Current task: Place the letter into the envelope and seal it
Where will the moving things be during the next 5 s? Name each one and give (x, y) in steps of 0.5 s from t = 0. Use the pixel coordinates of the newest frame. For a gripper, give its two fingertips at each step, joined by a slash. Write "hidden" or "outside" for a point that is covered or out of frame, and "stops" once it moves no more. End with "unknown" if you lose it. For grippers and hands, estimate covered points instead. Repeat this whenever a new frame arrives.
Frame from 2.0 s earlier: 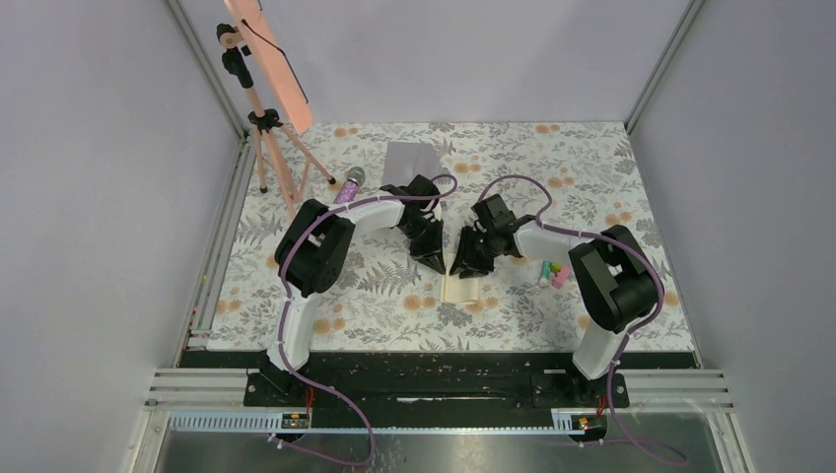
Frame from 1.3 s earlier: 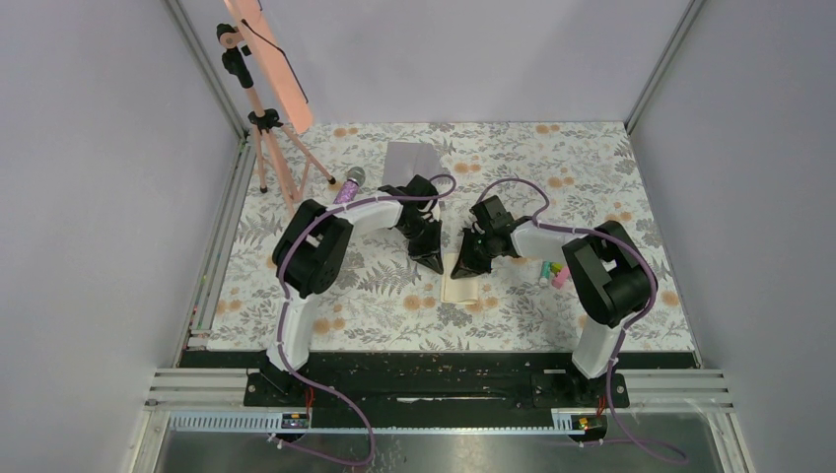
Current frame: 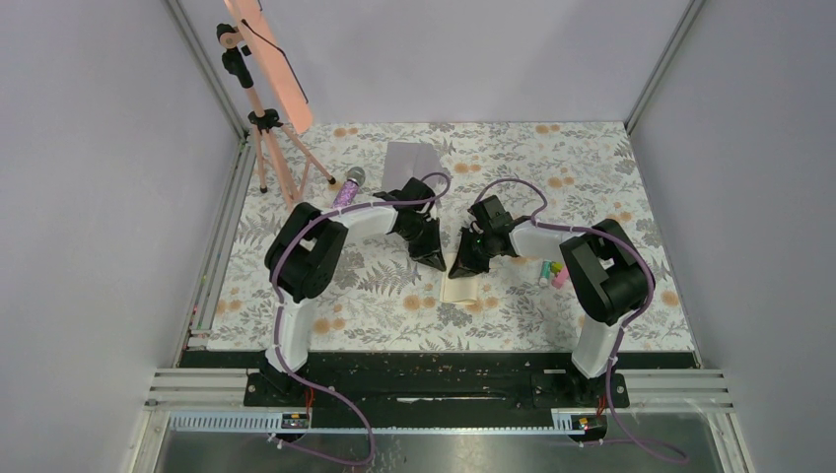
robot's right gripper: (451, 276)/(451, 276) (451, 275)/(451, 275) (470, 256)/(474, 258) (478, 274)/(485, 280) (473, 274)/(478, 279) (472, 274)/(476, 277) (474, 274)/(476, 276) (474, 273)/(478, 277) (470, 271)/(472, 272) (465, 277)/(466, 277) (465, 277)/(465, 277)

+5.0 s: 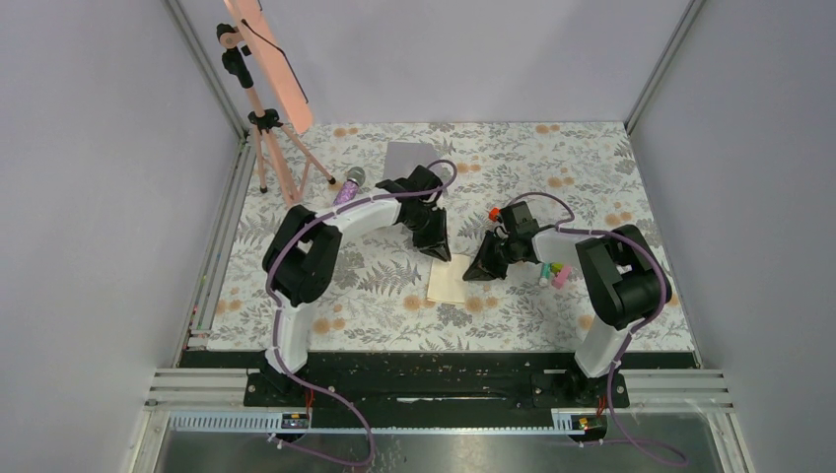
cream folded letter: (449, 278) (449, 278) (448, 278) (445, 278) (441, 277) (438, 277) (437, 275) (434, 270) (431, 265) stops
robot's left gripper: (447, 259)/(451, 259) (449, 271)/(451, 271) (448, 271)/(450, 271) (448, 268)/(450, 268) (447, 267)/(448, 267) (447, 267)/(448, 267) (447, 267)/(448, 267) (441, 261)/(441, 260) (435, 250)/(436, 250) stops
robot's right gripper: (465, 277)/(465, 277) (465, 277)/(466, 277) (463, 262)/(463, 262) (464, 263)/(464, 263) (464, 269)/(464, 269) (454, 289)/(454, 289) (449, 287)/(449, 287) (447, 278)/(447, 278) (440, 272)/(440, 272) stops

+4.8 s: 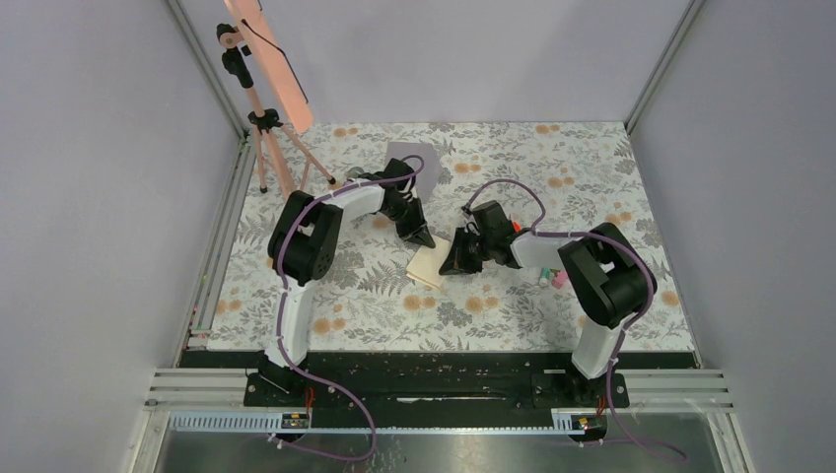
robot's right gripper: (441, 271)/(441, 271) (443, 272)/(443, 272) (443, 274)/(456, 281) (443, 279)/(444, 281) (442, 275)/(442, 275) (438, 278)/(438, 278) (436, 283)/(436, 283) (442, 282)/(442, 282) (449, 266)/(449, 266) (451, 244)/(451, 244) (455, 256)/(455, 256)

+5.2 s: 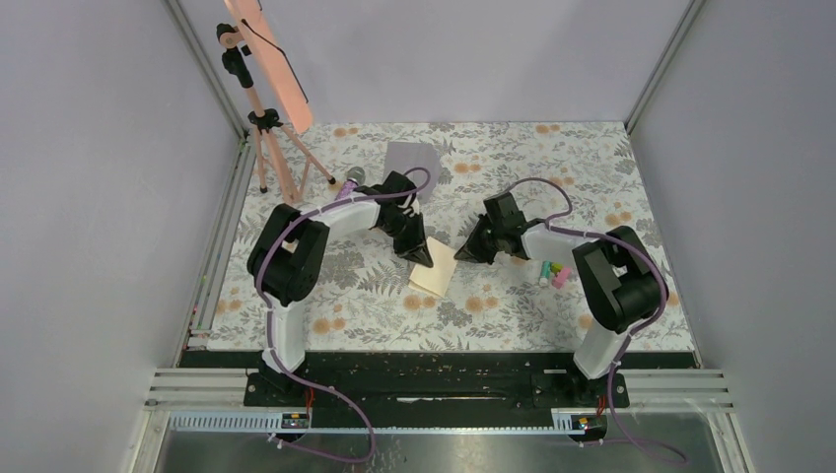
cream folded letter: (435, 267) (435, 269) (436, 271) (437, 271) (435, 270) (434, 269) (438, 253) (442, 235) (446, 218) stops
robot's left gripper: (432, 265)/(433, 265) (425, 284)/(426, 284) (426, 283)/(427, 283) (427, 284)/(428, 283) (427, 283)/(428, 283) (426, 281)/(427, 281) (422, 249)/(445, 242) (432, 238)/(442, 227) (441, 220)/(442, 220) stops
robot's right gripper: (457, 256)/(457, 256) (449, 268)/(449, 268) (453, 275)/(459, 283) (448, 269)/(454, 277) (442, 265)/(445, 270) (445, 268)/(445, 268) (463, 240)/(463, 240) (460, 217)/(460, 217) (463, 228)/(463, 228) (463, 232)/(462, 236) (464, 238)/(463, 243)

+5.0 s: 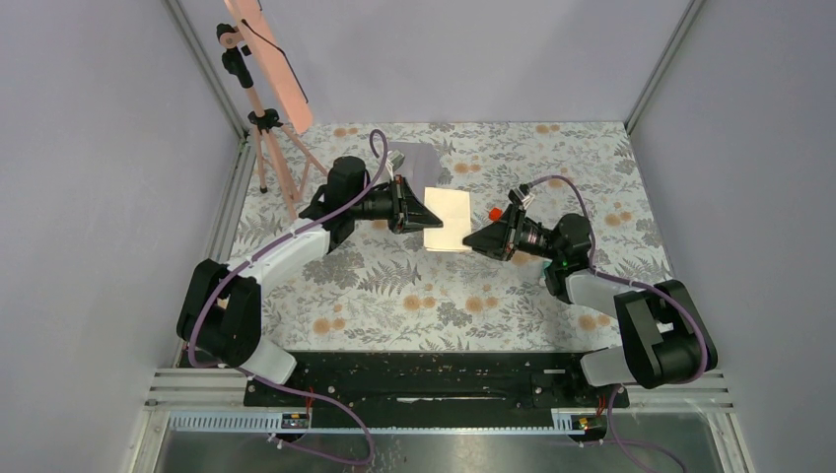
cream folded letter: (447, 220) (447, 220) (447, 219) (447, 219) (447, 218) (448, 216) (448, 212) (447, 219) (441, 241) (438, 255) (436, 258)
robot's left gripper: (442, 223)/(442, 223) (442, 221)/(442, 221) (442, 223)/(442, 223) (441, 224)/(442, 223) (443, 220)/(443, 220) (442, 219)/(443, 219) (443, 216)/(443, 216) (439, 215)/(448, 204) (438, 220)/(446, 214) (429, 252)/(437, 249) (428, 252)/(440, 247)
robot's right gripper: (463, 239)/(463, 241) (464, 243)/(464, 243) (460, 208)/(457, 218) (456, 197)/(456, 197) (456, 194)/(455, 202) (459, 194)/(456, 203) (460, 204)/(458, 208) (459, 212)/(459, 212) (458, 233)/(458, 233) (443, 247)/(443, 247) (441, 250)/(441, 250)

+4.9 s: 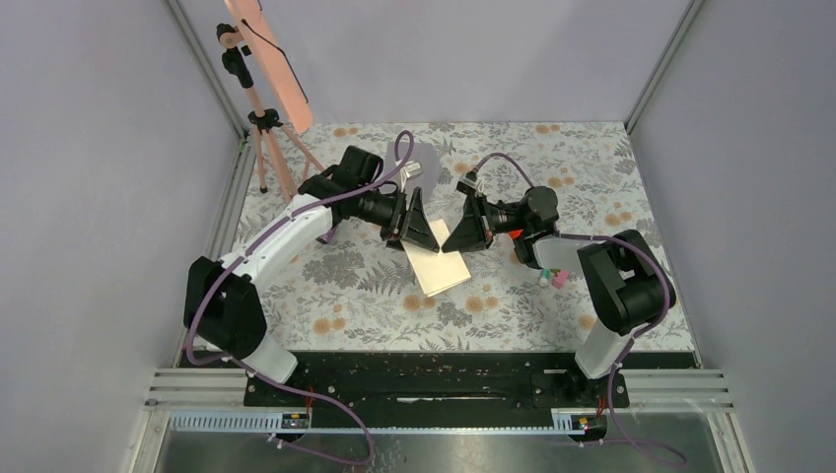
cream folded letter: (436, 257) (434, 259) (433, 258) (422, 246) (418, 240) hidden hidden hidden hidden hidden hidden
robot's left gripper: (427, 253)/(439, 248) (430, 247)/(439, 243) (440, 235)/(441, 235) (426, 227)/(426, 227) (419, 215)/(419, 214) (418, 215)/(418, 215) (417, 218)/(418, 218) (418, 219)/(421, 217) (415, 234)/(445, 218) (418, 194)/(447, 188) (413, 195)/(442, 197)
robot's right gripper: (442, 249)/(442, 249) (440, 251)/(440, 251) (439, 249)/(438, 253) (434, 229)/(445, 233) (438, 253)/(467, 242) (419, 268)/(449, 248) (404, 250)/(422, 234) (423, 236)/(423, 236) (469, 255)/(469, 255) (500, 239)/(500, 239) (502, 240)/(502, 240)

